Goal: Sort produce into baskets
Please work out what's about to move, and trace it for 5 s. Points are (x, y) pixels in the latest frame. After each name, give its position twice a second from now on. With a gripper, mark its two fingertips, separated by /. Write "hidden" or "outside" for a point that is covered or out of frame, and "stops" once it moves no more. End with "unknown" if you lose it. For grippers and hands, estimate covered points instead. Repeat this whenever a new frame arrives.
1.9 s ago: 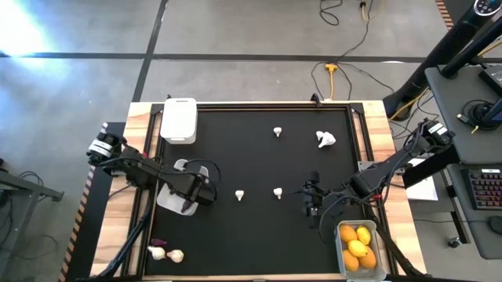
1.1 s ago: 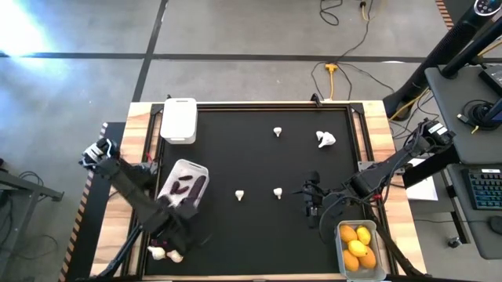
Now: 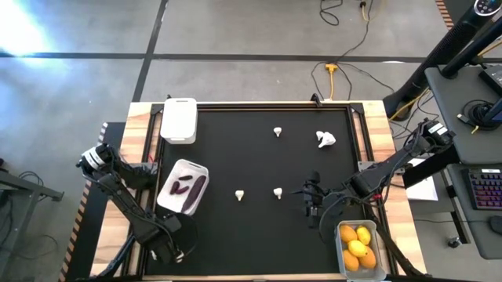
left gripper: (164, 239)/(155, 246) (162, 239)/(158, 246) (173, 214)/(172, 221) (184, 189)/(186, 196) (201, 184)/(204, 193) (221, 191)/(225, 204) (234, 195)/(238, 210) (235, 194)/(238, 205) (237, 193)/(238, 201) (225, 165)/(227, 171) (207, 133)/(210, 138)

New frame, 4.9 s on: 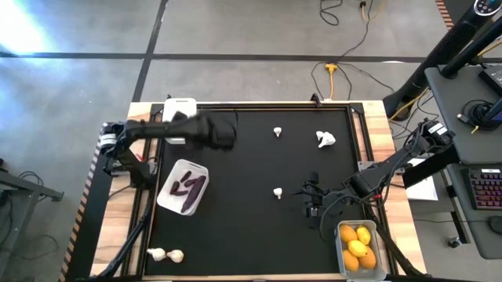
white mushroom: (278, 193) (278, 193) (278, 193) (278, 193) (278, 193) (278, 193) (278, 193) (278, 192) (276, 190) (273, 182) hidden
left gripper: (213, 137)/(215, 143) (187, 116)/(191, 120) (180, 117)/(186, 121) (180, 113)/(190, 124) (202, 134)/(214, 148) (240, 170)/(250, 187) (266, 186)/(275, 200) (273, 186)/(279, 198) (273, 186)/(277, 194) (269, 179)/(273, 187) (230, 159)/(235, 166)

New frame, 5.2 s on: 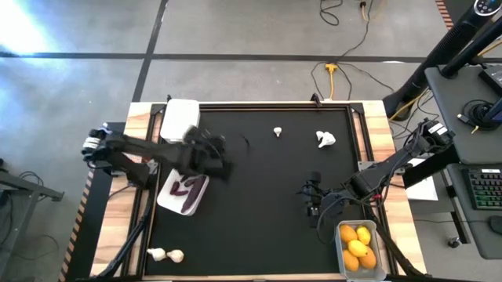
left gripper: (208, 149)/(213, 155) (177, 128)/(184, 130) (174, 123)/(181, 125) (172, 124)/(189, 132) (176, 139)/(192, 146) (171, 209)/(172, 226) (179, 250)/(166, 262) (179, 251)/(169, 261) (179, 251)/(171, 260) (184, 233)/(180, 242) (191, 210)/(190, 219)
right gripper: (295, 193)/(295, 194) (295, 193)/(295, 194) (295, 193)/(295, 194) (295, 193)/(295, 194) (295, 193)/(295, 194) (296, 192)/(296, 193) (292, 209)/(292, 211) outside outside outside outside

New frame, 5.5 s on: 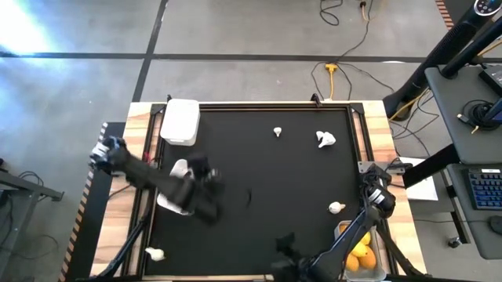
left gripper: (198, 186)/(200, 197) (184, 144)/(191, 150) (172, 120)/(182, 123) (171, 117)/(184, 122) (171, 118)/(188, 126) (171, 156)/(182, 168) (160, 222)/(153, 235) (159, 249)/(144, 258) (160, 250)/(150, 259) (169, 227)/(164, 236) (181, 199)/(180, 209)
right gripper: (271, 264)/(271, 266) (269, 232)/(269, 234) (262, 211)/(262, 213) (266, 208)/(266, 210) (271, 205)/(271, 208) (272, 205)/(272, 208) (269, 205)/(269, 208) (265, 204)/(265, 206) stops

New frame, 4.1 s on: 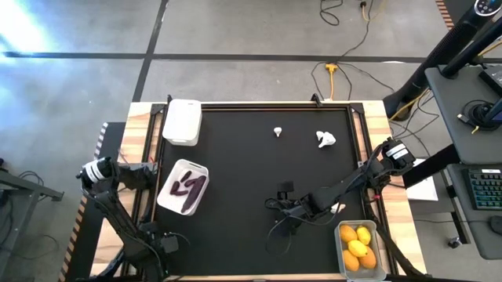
white garlic bulb: (327, 139) (327, 139) (327, 139) (327, 139) (327, 139) (327, 139) (327, 139) (327, 139) (328, 139) (328, 140) (307, 146)
left gripper: (160, 250)/(151, 259) (171, 221)/(167, 231) (183, 193)/(183, 203) (180, 156)/(187, 163) (175, 124)/(187, 128) (176, 125)/(190, 133) (182, 151)/(193, 164) (188, 172)/(195, 186) (195, 180)/(199, 194) (206, 178)/(208, 185) (214, 174)/(215, 177)
right gripper: (265, 204)/(265, 206) (265, 204)/(265, 206) (265, 204)/(265, 206) (266, 204)/(266, 206) (266, 204)/(266, 206) (269, 201)/(270, 204) (279, 183)/(279, 192) (308, 150)/(299, 158) (328, 135)/(313, 144) (332, 135)/(319, 142) (311, 140)/(301, 148)

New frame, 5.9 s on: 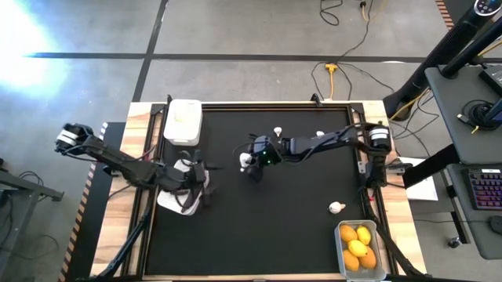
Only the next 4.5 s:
left gripper: (220, 166)/(220, 169) (227, 161)/(230, 168) (233, 161)/(239, 173) (238, 160)/(247, 175) (239, 160)/(247, 173) (239, 162)/(246, 172) (223, 153)/(230, 161) (194, 137)/(203, 142) (177, 127)/(187, 130) (177, 125)/(187, 131)
right gripper: (249, 154)/(246, 168) (254, 165)/(252, 181) (262, 177)/(262, 192) (268, 188)/(268, 199) (267, 193)/(267, 198) stops

